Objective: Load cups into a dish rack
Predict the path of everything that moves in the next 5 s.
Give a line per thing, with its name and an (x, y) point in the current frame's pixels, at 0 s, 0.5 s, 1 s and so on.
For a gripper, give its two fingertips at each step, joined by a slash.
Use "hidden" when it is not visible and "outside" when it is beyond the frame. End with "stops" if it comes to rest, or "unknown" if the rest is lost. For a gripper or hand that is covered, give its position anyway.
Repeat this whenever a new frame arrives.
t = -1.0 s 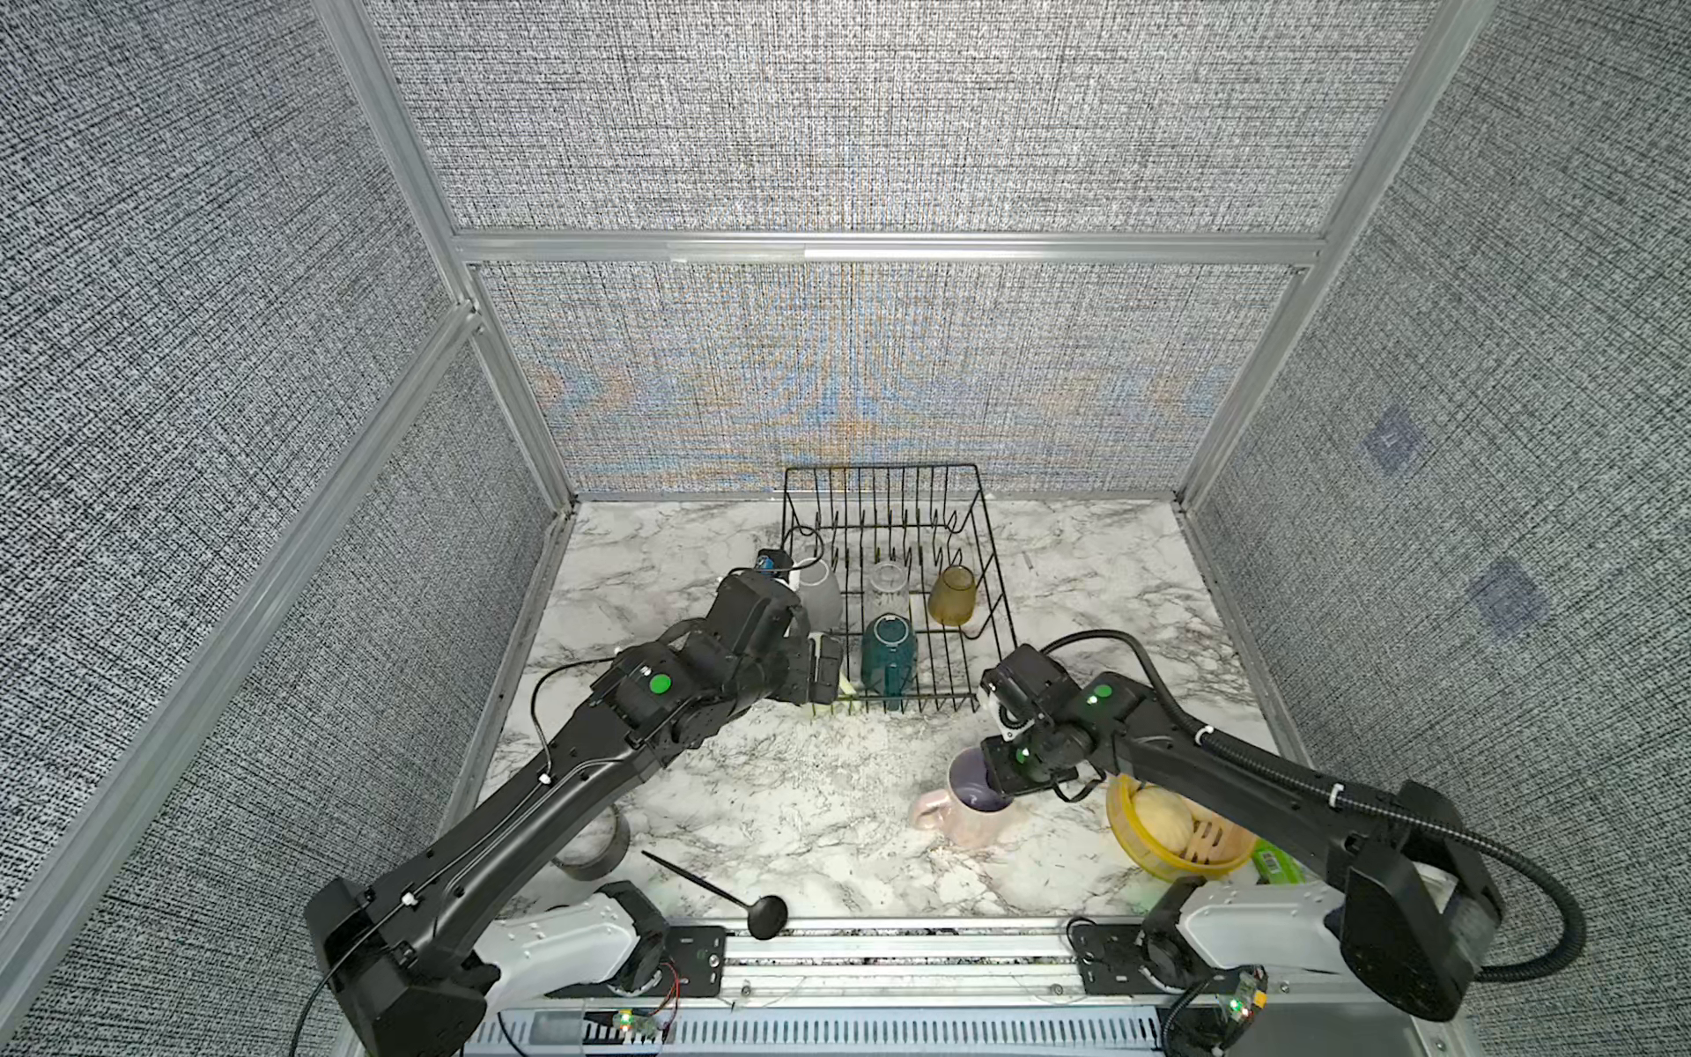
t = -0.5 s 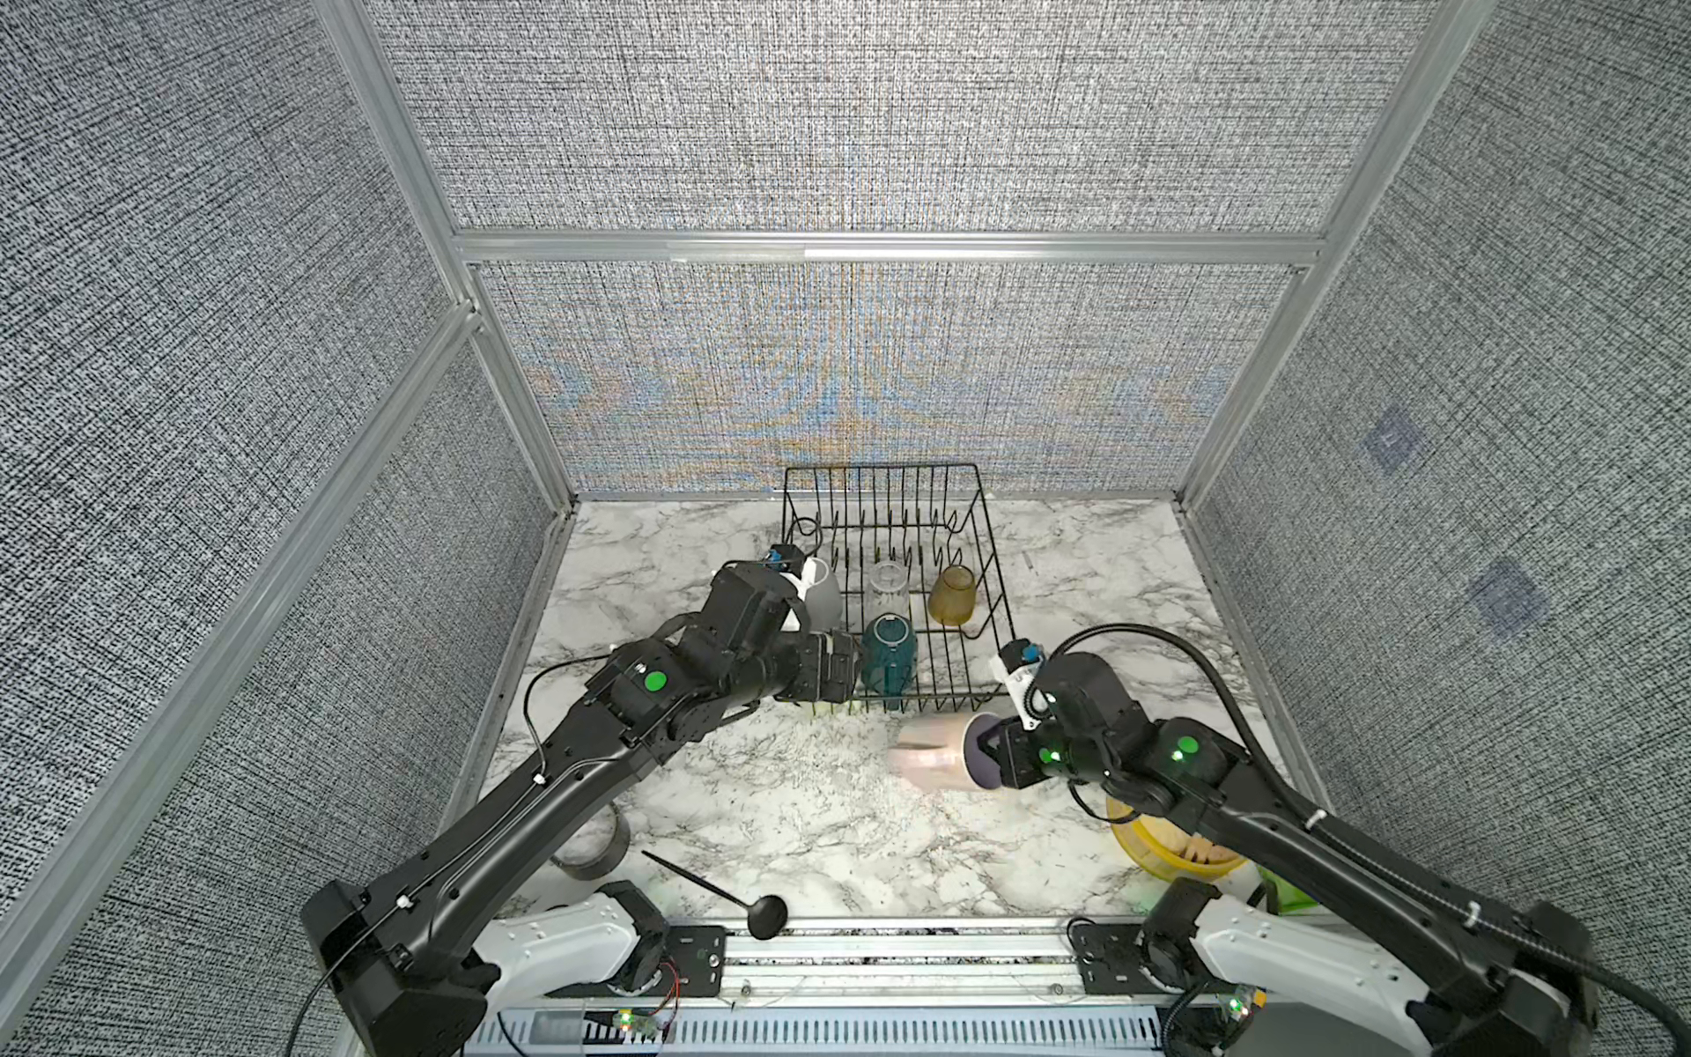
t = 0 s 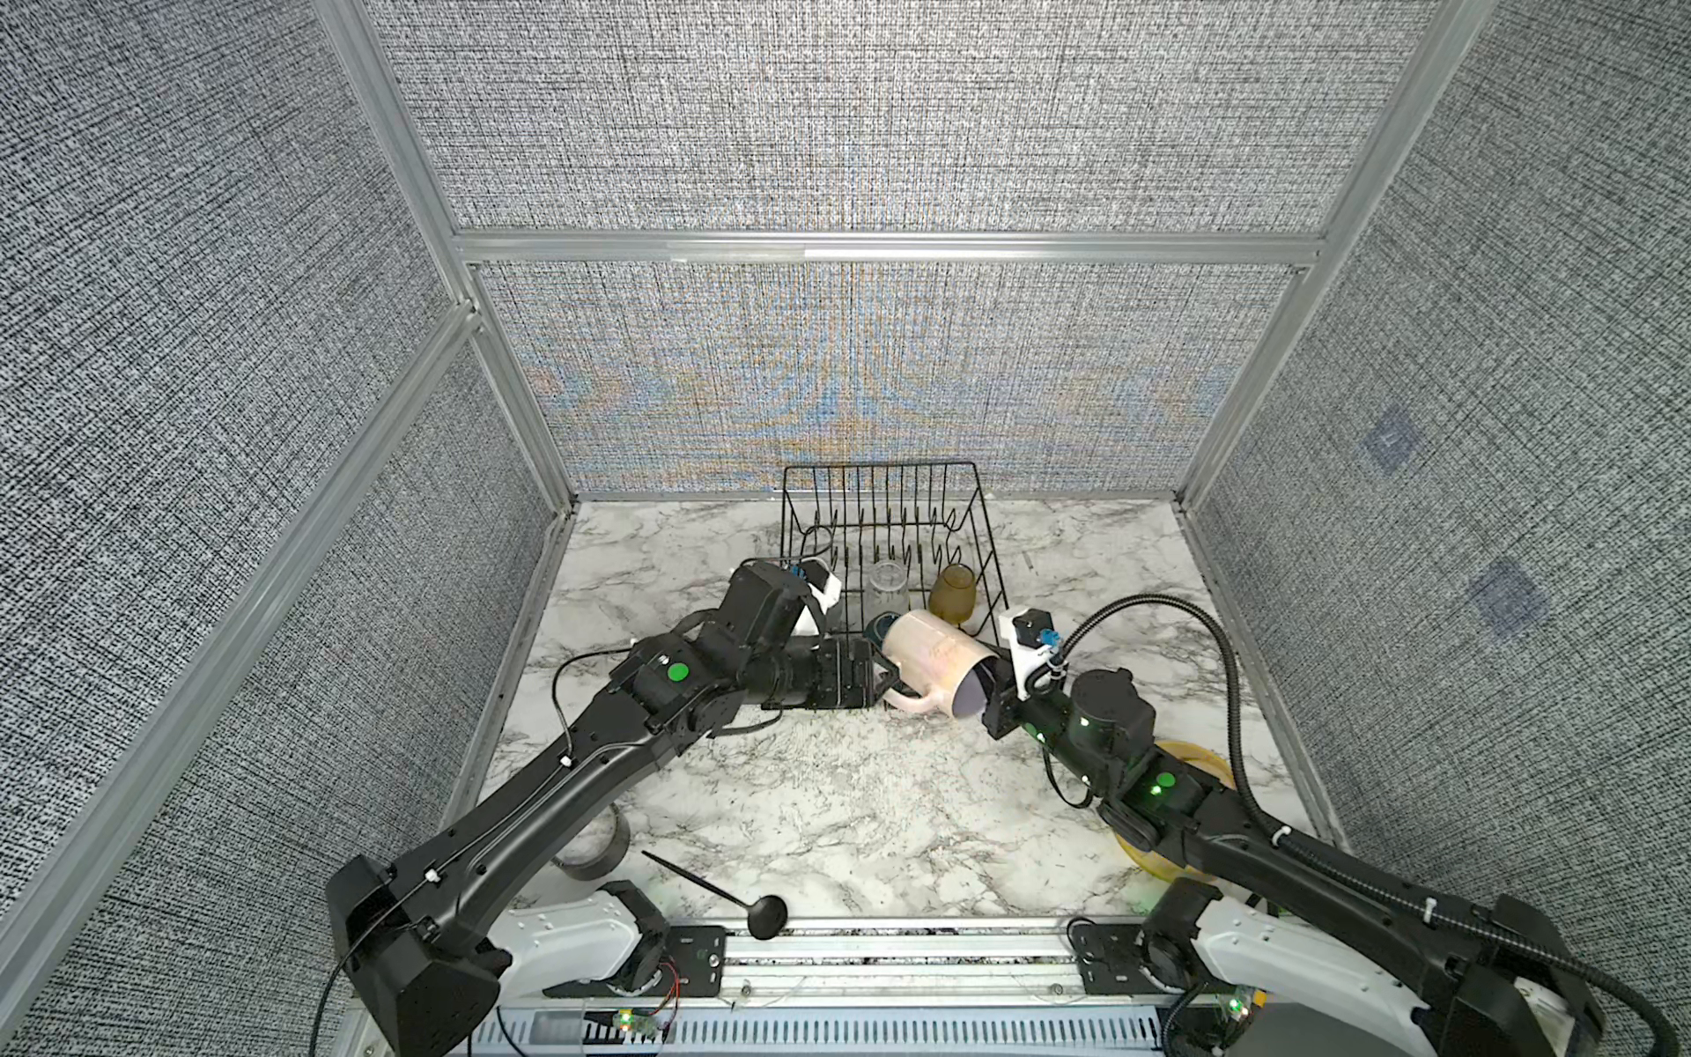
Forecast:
pink mug: (933, 663) (927, 661) (939, 655) (932, 608) (939, 571) (963, 578) (968, 602) (962, 626) stops
robot's left gripper: (837, 679)/(896, 676) (899, 700)/(927, 688) (923, 706)/(930, 701) (906, 644)/(916, 645) (908, 608)/(921, 612) (944, 601)/(955, 607) (950, 630)/(962, 636) (934, 648)/(945, 653) (938, 653)/(949, 658) (935, 645)/(957, 654) (936, 627)/(960, 637)
robot's right gripper: (969, 646)/(973, 644) (951, 635)/(954, 631) (963, 627)/(968, 622) (953, 680)/(988, 639) (1002, 690)/(1070, 655) (1070, 693)/(1141, 705) (1077, 703)/(1144, 723) (1076, 708)/(1140, 729) (1076, 707)/(1139, 728) (1073, 704)/(1136, 725) (1066, 699)/(1130, 716)

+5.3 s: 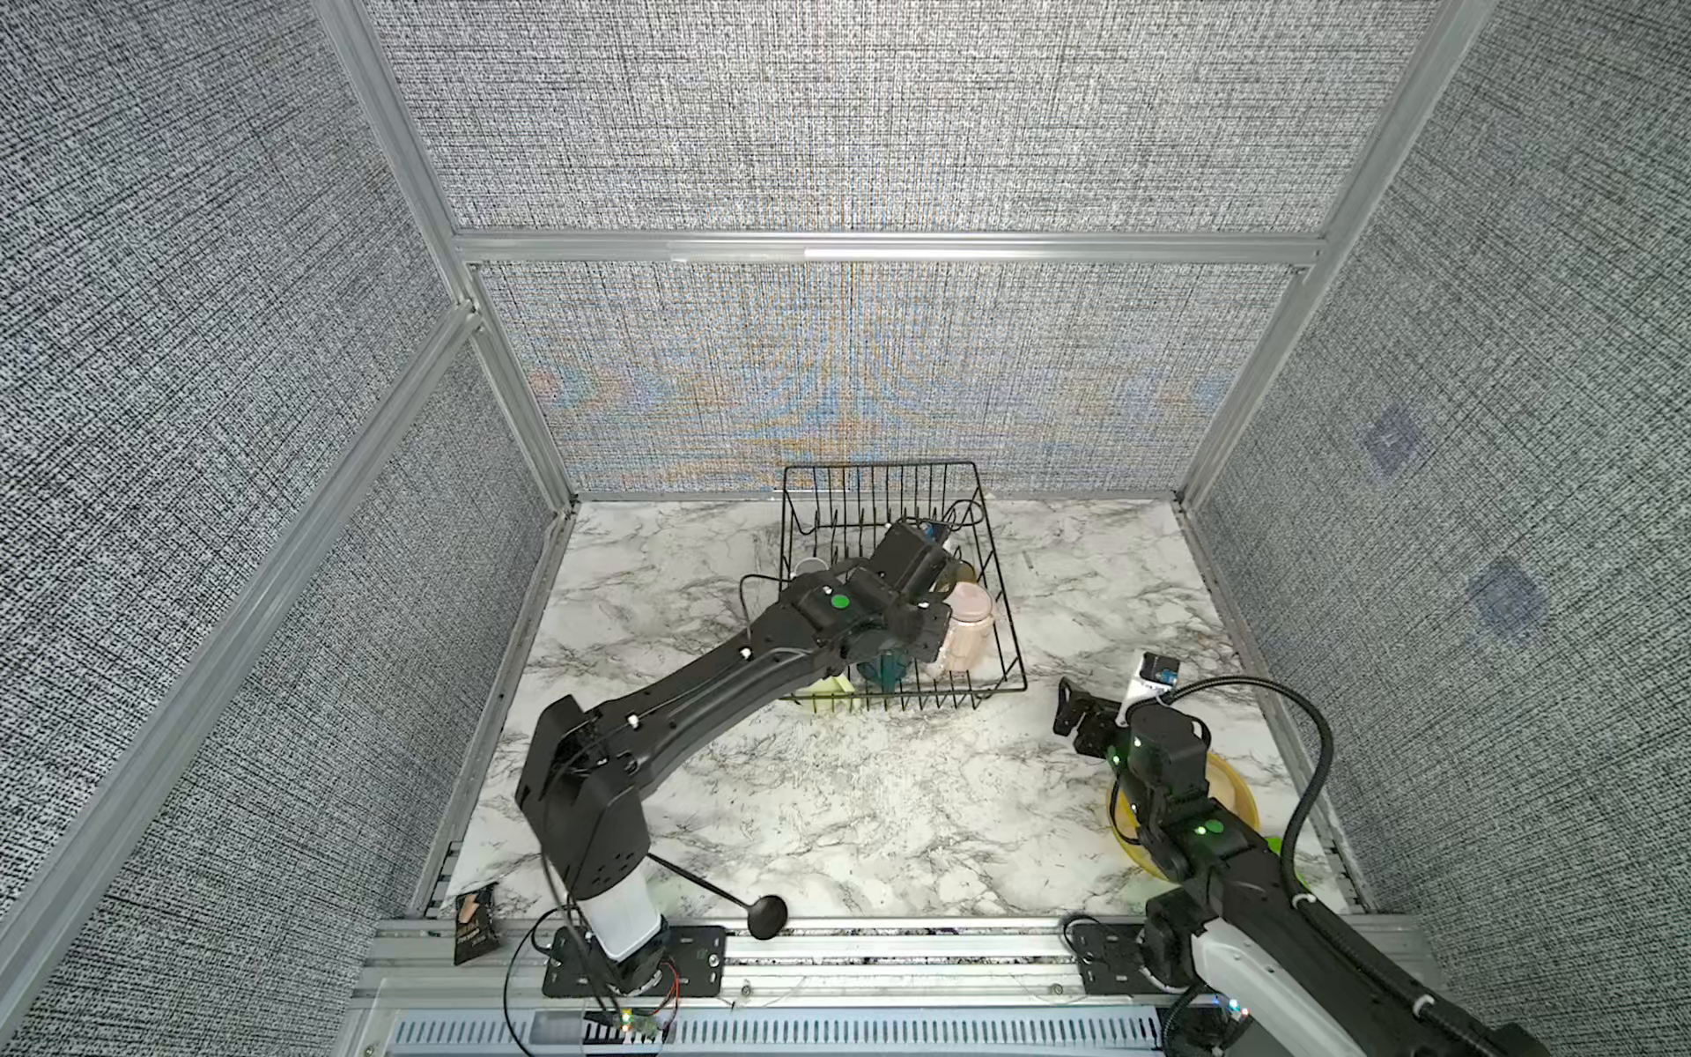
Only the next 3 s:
robot's left gripper: (911, 613)/(941, 624) (726, 626)/(800, 634) (613, 659)/(687, 649) (619, 652)/(687, 651) (605, 648)/(673, 641) stops
robot's right gripper: (1063, 683)/(1128, 698) (1068, 649)/(1137, 664) (1067, 663)/(1138, 660) (1065, 633)/(1130, 632) stops

